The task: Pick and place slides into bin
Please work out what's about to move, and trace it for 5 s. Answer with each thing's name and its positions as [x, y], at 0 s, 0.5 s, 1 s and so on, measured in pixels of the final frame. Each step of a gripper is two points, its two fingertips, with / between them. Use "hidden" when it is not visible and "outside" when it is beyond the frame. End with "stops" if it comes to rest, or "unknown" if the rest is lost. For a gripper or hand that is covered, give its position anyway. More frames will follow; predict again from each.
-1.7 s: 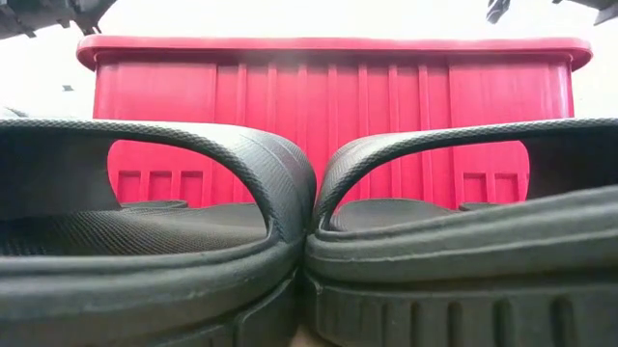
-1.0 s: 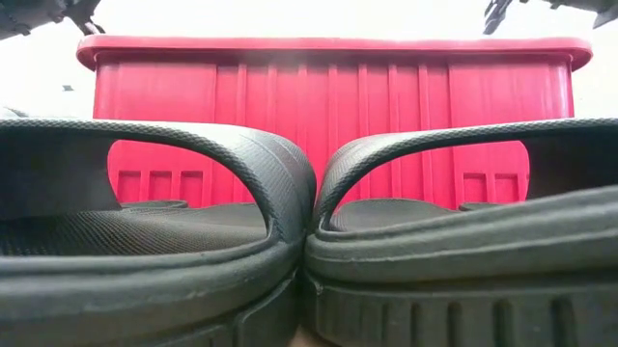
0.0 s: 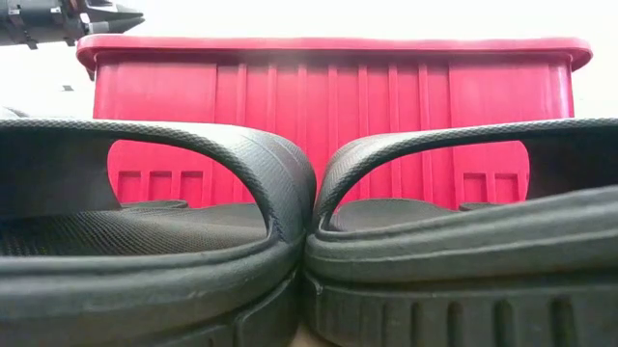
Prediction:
black slide sandal: [550, 210] [550, 210] [550, 210] [550, 210] [550, 210] [549, 201] [547, 190] [544, 128] [541, 46] hidden [362, 37]
robot's left gripper: [145, 13]/[144, 9] [146, 15]/[144, 11] [147, 24]/[146, 20] [147, 26]/[145, 22] [147, 30]/[146, 26] [147, 33]/[146, 29] stops
robot's right gripper: outside outside outside outside outside outside outside outside outside outside [380, 24]/[380, 25]

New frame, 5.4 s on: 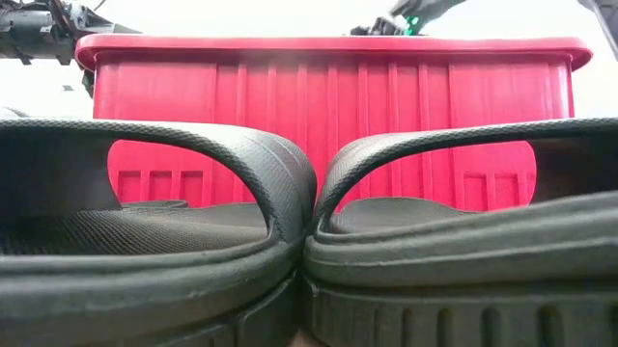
robot's left gripper: [146, 37]/[144, 33] [146, 38]/[144, 34] [146, 43]/[145, 39] [146, 42]/[145, 39] [146, 42]/[144, 38] [146, 42]/[144, 38] [146, 42]/[144, 38] [144, 39]/[142, 34] outside outside outside
robot's right gripper: [351, 83]/[351, 84] [322, 121]/[322, 122] [317, 143]/[317, 143] [318, 170]/[318, 170] [321, 183]/[321, 184] [322, 189]/[320, 194] [318, 125]/[318, 135] outside outside outside outside

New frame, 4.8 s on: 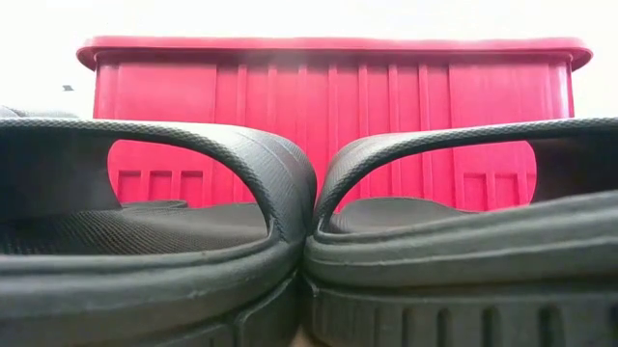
black slide sandal: [465, 243] [465, 243] [465, 243] [465, 243] [465, 243] [467, 247] [482, 98] hidden hidden hidden hidden
robot's left gripper: outside outside outside outside [446, 97]/[450, 1] [446, 191]/[442, 67] [463, 85]/[461, 73] outside outside outside [257, 76]/[256, 76]

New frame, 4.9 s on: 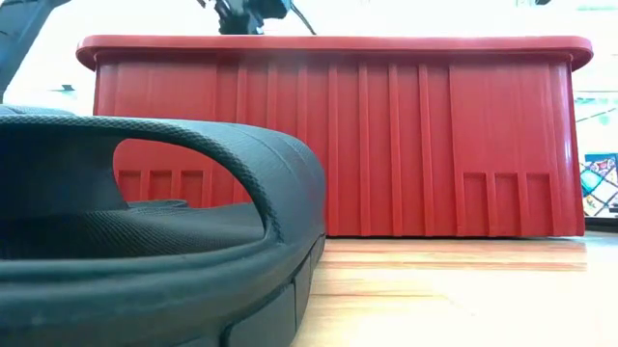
robot's left gripper: [253, 62]/[253, 62] [262, 86]/[262, 86] [243, 121]/[243, 121] [218, 150]/[218, 150] [232, 179]/[232, 179] [244, 195]/[244, 195] [246, 189]/[246, 189] [242, 196]/[239, 189] [246, 200]/[235, 190] [249, 199]/[237, 188] [239, 190]/[237, 190]

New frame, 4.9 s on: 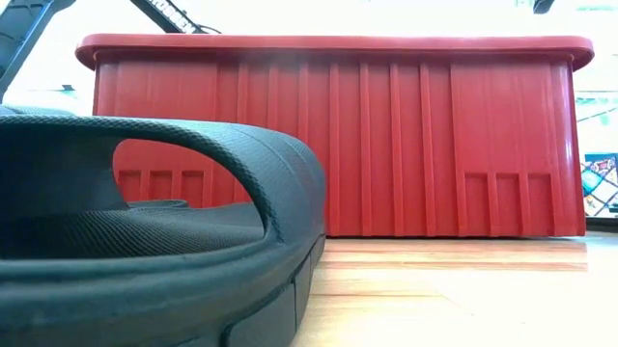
robot's left gripper: [238, 190]/[237, 190] [254, 180]/[254, 180] [253, 185]/[250, 183] [254, 189]/[245, 178] [268, 117]/[259, 99] outside outside outside outside outside outside

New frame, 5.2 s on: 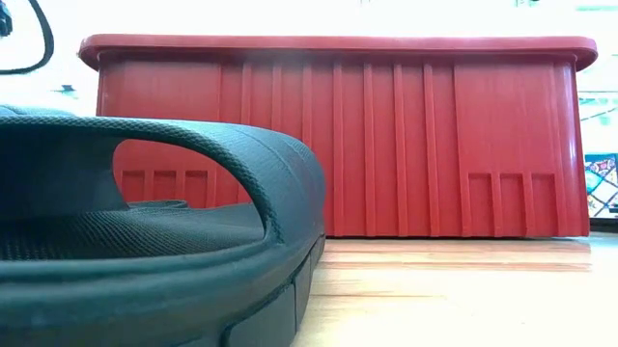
robot's left gripper: outside outside outside outside [251, 35]/[251, 35] [234, 88]/[234, 88] [230, 111]/[230, 111] [239, 128]/[239, 128] [244, 156]/[244, 156] [248, 169]/[246, 164] [252, 170]/[245, 150]

